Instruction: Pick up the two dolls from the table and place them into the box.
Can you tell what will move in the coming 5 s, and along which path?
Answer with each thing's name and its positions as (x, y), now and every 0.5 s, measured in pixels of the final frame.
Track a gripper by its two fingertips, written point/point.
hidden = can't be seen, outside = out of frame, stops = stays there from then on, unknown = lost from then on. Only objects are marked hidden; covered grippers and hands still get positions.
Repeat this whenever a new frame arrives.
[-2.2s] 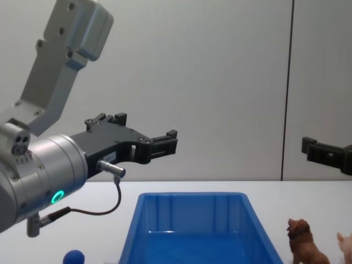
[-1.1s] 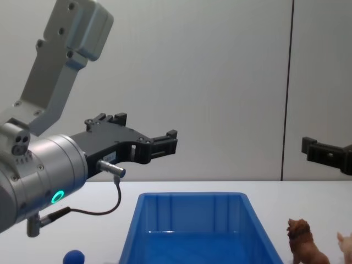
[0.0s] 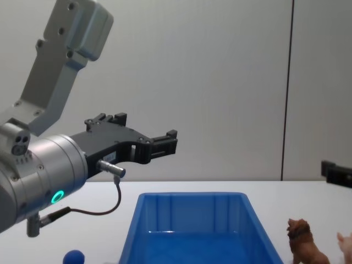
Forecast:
pink toy pig: (349, 250) (349, 250) (349, 250) (348, 249) (348, 248) (340, 209) (301, 177) (248, 203) (210, 240) (188, 257) (188, 257)
right gripper: (326, 166)/(351, 158) (339, 206)/(351, 197) (348, 239)/(351, 229) (351, 250)/(351, 241) (351, 254)/(351, 247) (341, 215)/(351, 209) (299, 184)/(321, 177) (251, 182)/(277, 175) (232, 188)/(267, 180) (238, 191)/(283, 180) (274, 198)/(323, 188)

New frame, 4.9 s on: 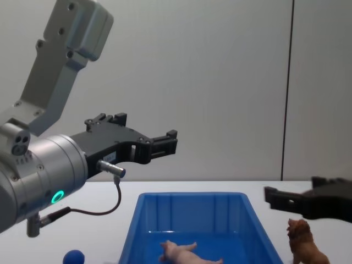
pink toy pig: (188, 257) (188, 257) (188, 257) (188, 257) (188, 257) (188, 257) (185, 257) (175, 258) stops
brown toy lion: (306, 246) (306, 246) (306, 246) (307, 245) (305, 235) (286, 189) (240, 169) (195, 237) (184, 240) stops
left gripper: (122, 117)/(173, 134) (122, 117)/(173, 134) (122, 117)/(173, 134) (122, 117)/(173, 134) (122, 117)/(173, 134) (122, 117)/(173, 134) (122, 117)/(173, 134) (122, 117)/(173, 134) (122, 117)/(173, 134) (121, 118)/(171, 136) (103, 135)/(154, 151)
right gripper: (268, 192)/(317, 182) (298, 223)/(348, 212) (298, 257)/(347, 245) (303, 259)/(334, 250) (304, 251)/(321, 245) (285, 203)/(301, 198) (243, 166)/(262, 161) (219, 164)/(253, 155) (231, 163)/(276, 152) (261, 168)/(310, 158) (272, 171)/(322, 162)

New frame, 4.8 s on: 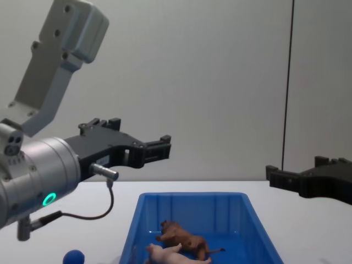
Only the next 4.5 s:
pink toy pig: (174, 259) (174, 259) (174, 259) (174, 259) (174, 259) (174, 259) (174, 259) (174, 259) (172, 259) (164, 259)
blue rounded toy: (74, 261) (74, 261) (74, 261) (72, 261) (71, 261) (73, 256) (91, 205) (136, 161) (185, 169) (204, 256)
left gripper: (116, 122)/(167, 140) (83, 154)/(135, 169) (55, 202)/(107, 218) (57, 226)/(95, 238) (59, 249)/(84, 258) (67, 241)/(84, 248) (85, 189)/(103, 193) (130, 143)/(147, 148) (176, 116)/(201, 125) (186, 104)/(228, 117)
right gripper: (270, 170)/(320, 161) (275, 172)/(325, 162) stops

